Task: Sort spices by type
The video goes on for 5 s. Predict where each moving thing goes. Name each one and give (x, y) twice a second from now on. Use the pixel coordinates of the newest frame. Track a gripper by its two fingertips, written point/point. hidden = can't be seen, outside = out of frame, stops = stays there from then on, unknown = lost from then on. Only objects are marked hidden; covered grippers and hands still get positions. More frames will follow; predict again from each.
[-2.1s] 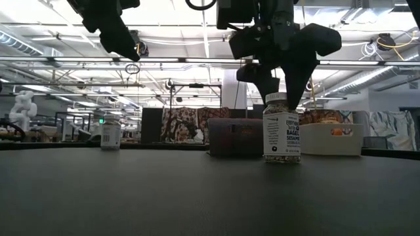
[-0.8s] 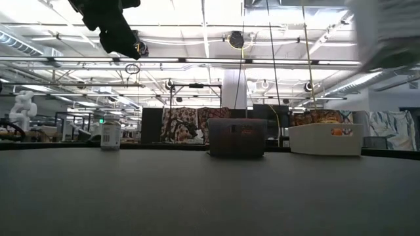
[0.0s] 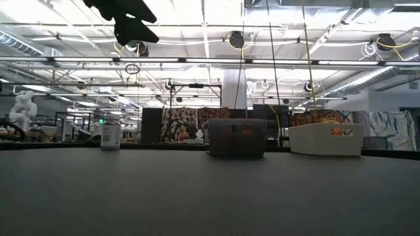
left gripper: (156, 21)/(158, 41) (156, 23)/(159, 42) (156, 24)/(159, 43) (157, 24)/(159, 43) (149, 30)/(152, 46) (131, 47)/(135, 54) (113, 64)/(117, 61) (106, 83)/(113, 79) (107, 103)/(116, 102) (108, 114)/(120, 116) (111, 113)/(123, 114)

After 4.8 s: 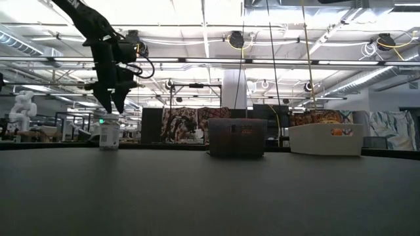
bagel seasoning jar with white label: (110, 133) (110, 133) (110, 133) (110, 133) (110, 133) (112, 130) (122, 114) (139, 92) (145, 97) (138, 112) (132, 115)
left gripper: (110, 113)/(121, 114) (112, 113)/(125, 113) (107, 117)/(122, 120) (102, 121)/(119, 126) (103, 121)/(117, 126) (105, 119)/(118, 123) (113, 102)/(126, 105) (125, 78)/(140, 78) (128, 75)/(144, 76) (125, 85)/(138, 87) (123, 89)/(137, 83)
right gripper: outside outside outside outside outside outside outside outside (259, 5)/(262, 0) (252, 8)/(253, 0) (250, 8)/(250, 0)

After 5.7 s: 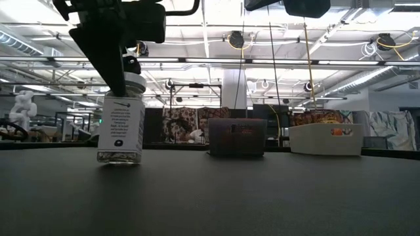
left gripper: (121, 96)/(136, 77) (110, 84)/(125, 61) (102, 68)/(113, 42) (106, 45)/(100, 17) (102, 43)/(99, 22) (98, 41)/(98, 25) (98, 42)/(98, 25) (98, 42)/(98, 25) (98, 42)/(97, 26) (97, 44)/(95, 29) (96, 45)/(94, 30)
right gripper: (246, 9)/(246, 0) (238, 5)/(238, 0) (218, 4)/(214, 0) (156, 17)/(141, 4) (140, 42)/(120, 22) (126, 67)/(102, 41) (125, 85)/(97, 64) (122, 92)/(96, 75) (119, 93)/(97, 79) outside outside

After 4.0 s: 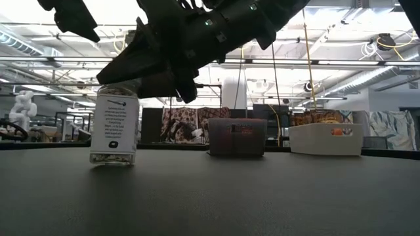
left gripper: (98, 42)/(97, 26) (97, 44)/(95, 29) (96, 45)/(94, 30) (98, 43)/(96, 29) (100, 43)/(99, 29) (100, 45)/(99, 31) (106, 42)/(106, 27) (109, 45)/(113, 31) (112, 53)/(116, 40) (114, 61)/(118, 48) (112, 63)/(118, 50)

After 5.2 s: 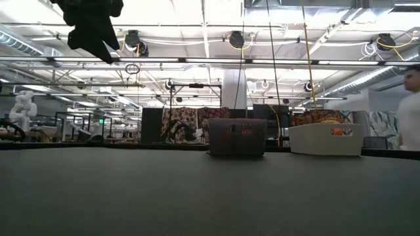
right gripper: outside outside outside outside (173, 10)/(164, 0) (173, 16)/(165, 0) (173, 15)/(165, 0) (175, 18)/(167, 0) (177, 20)/(169, 0) (178, 23)/(171, 0) (180, 25)/(173, 0)

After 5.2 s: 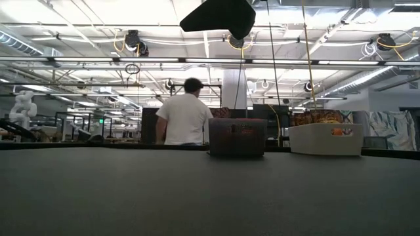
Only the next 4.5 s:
seasoning jar with white barcode label: hidden hidden hidden (138, 80) (210, 111) (219, 120) stops
left gripper: outside outside outside (134, 49)/(137, 50) (209, 84)/(193, 78) (220, 75)/(202, 77) (183, 59)/(174, 58) (133, 45)/(137, 38) (123, 49)/(127, 40) (113, 53)/(117, 42)
right gripper: (180, 26)/(174, 0) (188, 32)/(184, 1) (222, 29)/(223, 2) (279, 28)/(284, 8) (306, 51)/(311, 21) (303, 50)/(308, 21) (271, 46)/(273, 14) (230, 41)/(229, 5) (225, 61)/(218, 36) (220, 82)/(206, 68)

